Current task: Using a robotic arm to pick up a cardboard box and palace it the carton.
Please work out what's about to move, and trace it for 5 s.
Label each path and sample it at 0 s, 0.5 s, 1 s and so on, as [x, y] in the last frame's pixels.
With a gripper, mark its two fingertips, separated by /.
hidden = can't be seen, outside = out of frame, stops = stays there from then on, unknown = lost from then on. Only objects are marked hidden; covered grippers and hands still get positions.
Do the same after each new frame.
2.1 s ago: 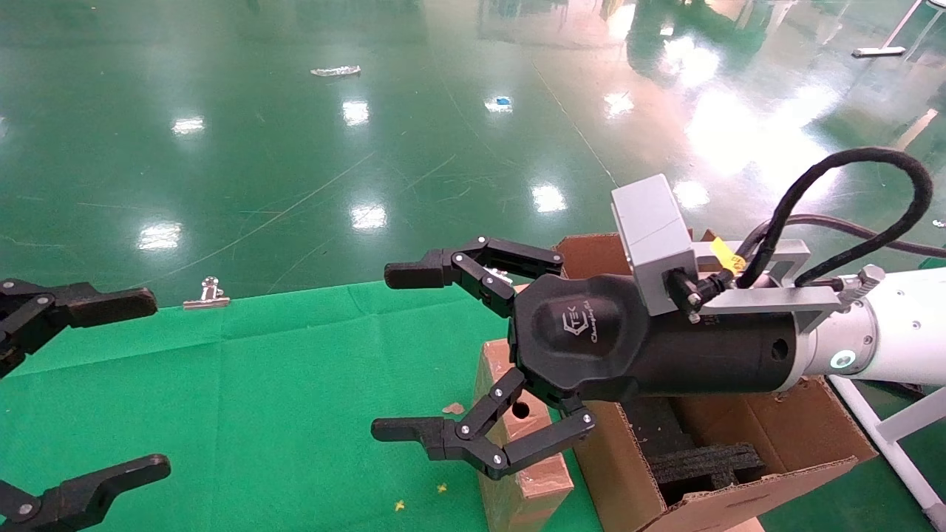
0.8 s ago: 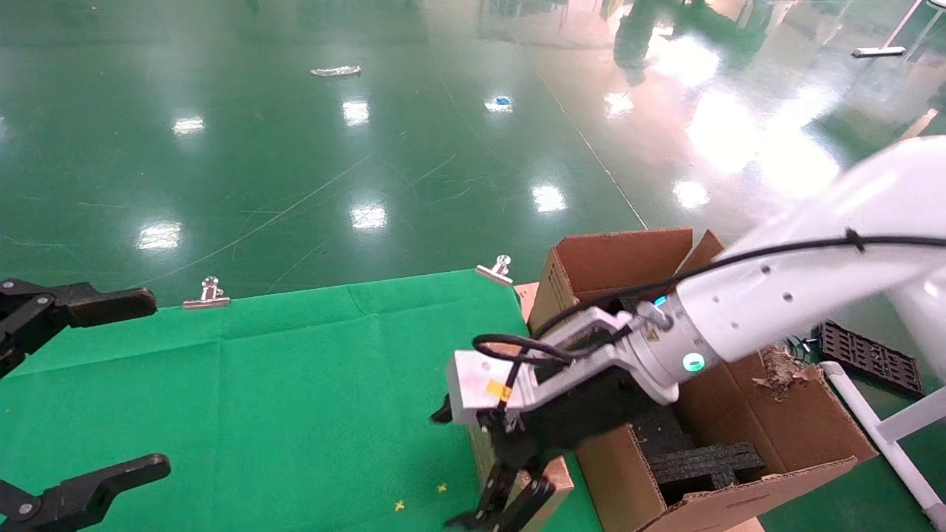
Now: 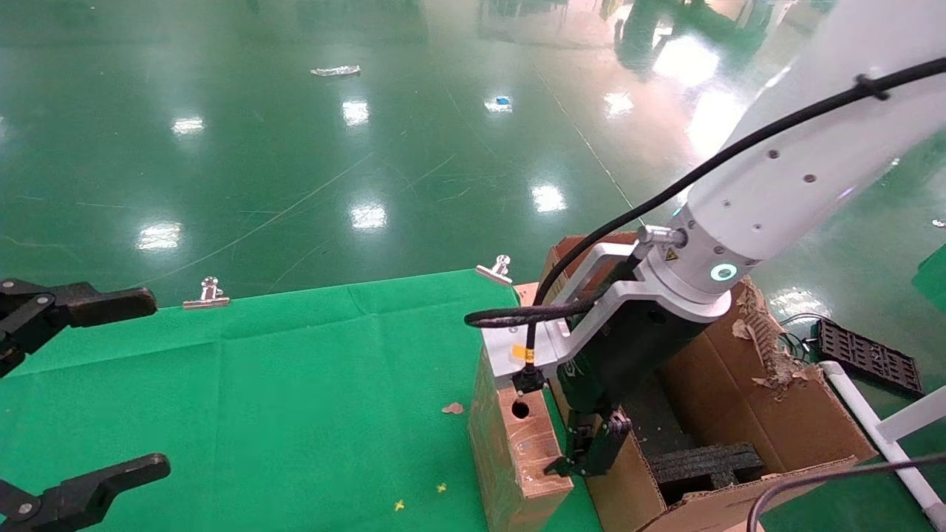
small brown cardboard box: [517, 437] [517, 437] [517, 437] [517, 437] [520, 437] [513, 369] [500, 254] [702, 222] [751, 341] [743, 364] [729, 383]
robot's left gripper: outside/[34, 374] outside/[34, 374] outside/[34, 374] outside/[34, 374] outside/[38, 376] [63, 507]/[57, 389] [80, 463]/[77, 416] [82, 444]/[81, 432] [82, 444]/[82, 432] [80, 465]/[76, 415] [62, 508]/[56, 388]
robot's right gripper: [539, 471]/[514, 395] [547, 450]/[548, 379] [500, 460]/[544, 417] [497, 456]/[542, 416] [499, 459]/[539, 423] [508, 447]/[531, 426] [526, 279]/[536, 271] [695, 216]/[706, 211] [749, 324]/[759, 321] [751, 360]/[762, 357] [733, 392]/[743, 389]

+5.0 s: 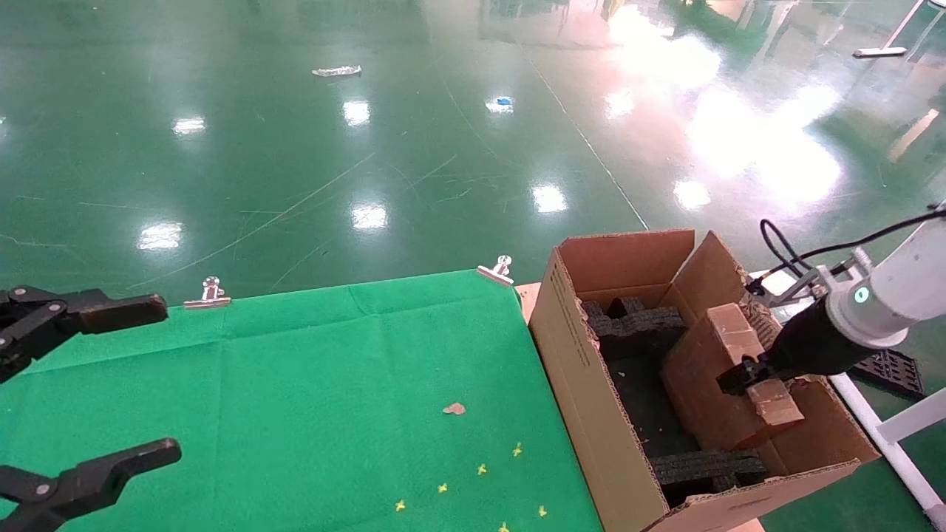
small brown cardboard box: [729, 383] [724, 384] [720, 386] [708, 390] [684, 396] stops
robot's left gripper: [62, 508]/[56, 388] outside/[37, 376] stops
robot's right gripper: [733, 392]/[743, 389] [718, 400]/[727, 398] [721, 401]/[732, 398] [717, 398]/[740, 392] [698, 343]/[737, 333] [696, 209]/[741, 194] [637, 200]/[676, 179] [527, 248]/[555, 215] [448, 302]/[468, 248] [403, 374]/[413, 284] [394, 441]/[398, 316]

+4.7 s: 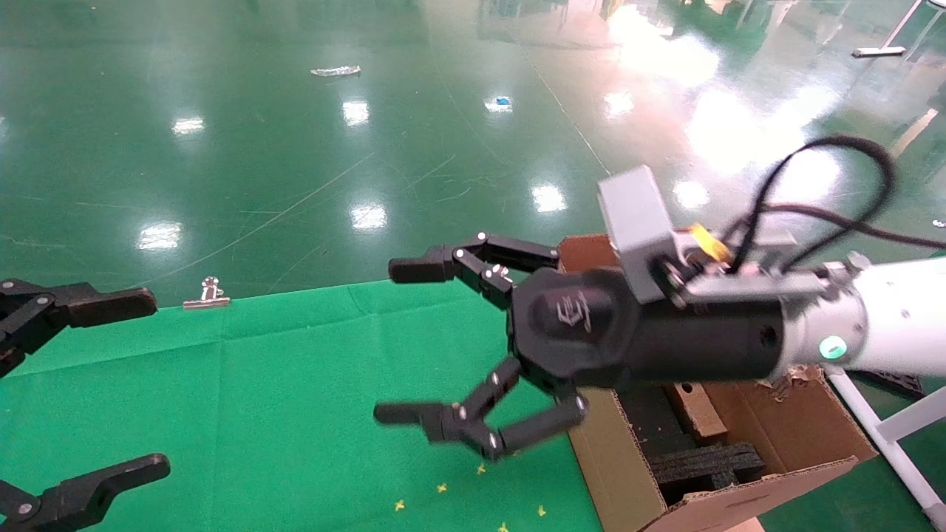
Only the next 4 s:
robot's right gripper: [396, 409]/[403, 301] [394, 442]/[398, 316] [394, 434]/[398, 312] stops

